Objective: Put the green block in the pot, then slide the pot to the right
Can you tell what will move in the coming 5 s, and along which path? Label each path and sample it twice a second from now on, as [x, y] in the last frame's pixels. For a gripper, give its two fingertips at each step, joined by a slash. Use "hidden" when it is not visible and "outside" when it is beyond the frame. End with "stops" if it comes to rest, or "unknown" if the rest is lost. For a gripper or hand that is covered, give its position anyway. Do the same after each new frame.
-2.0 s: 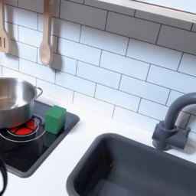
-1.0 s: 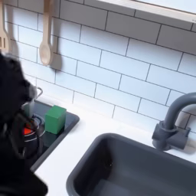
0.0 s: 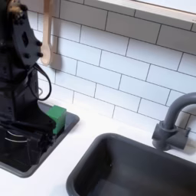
black robot gripper: [0, 148]/[34, 164] [3, 133]/[39, 147] [10, 119]/[44, 132] [18, 109]/[50, 120] [25, 102]/[56, 112] [35, 104]/[63, 113] [38, 106]/[65, 116] [40, 112]/[66, 122] [41, 117]/[67, 127] [41, 119]/[67, 130] [42, 121]/[67, 132]

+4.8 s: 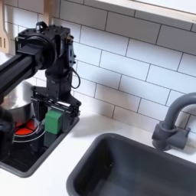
green block: [55, 120] [56, 121] [58, 122] [60, 123] [61, 117] [57, 106] [48, 97] [33, 88] [20, 77] [9, 74] [5, 73]
silver metal pot: [9, 103] [11, 100] [13, 98] [13, 98] [7, 102] stops
black robot gripper: [40, 121]/[66, 132] [44, 122]/[69, 133] [46, 127]/[70, 136] [49, 127]/[67, 135] [51, 121]/[68, 128] [47, 110]/[64, 117] [39, 101]/[56, 108] [24, 92]/[41, 99] [12, 82]/[28, 89] [2, 78]/[17, 85] [0, 77]/[13, 84]

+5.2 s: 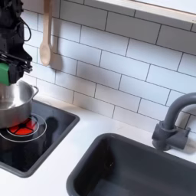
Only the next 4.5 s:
green block: [5, 73] [4, 80] [4, 99] [4, 100] [6, 102] [8, 105] [11, 109] [16, 114] [21, 118] [23, 121]
silver metal pot: [7, 102] [7, 102] [7, 102] [7, 103] [9, 105] [11, 108] [14, 111] [19, 117] [23, 121] [26, 124]
black robot gripper: [0, 77]/[13, 84] [0, 80]/[12, 87] [0, 78]/[12, 89] [0, 85]/[12, 95] [0, 93]/[16, 104] [0, 102]/[20, 113] [2, 108]/[24, 120] [6, 113]/[29, 125] [11, 117]/[33, 130] [13, 119]/[35, 133]

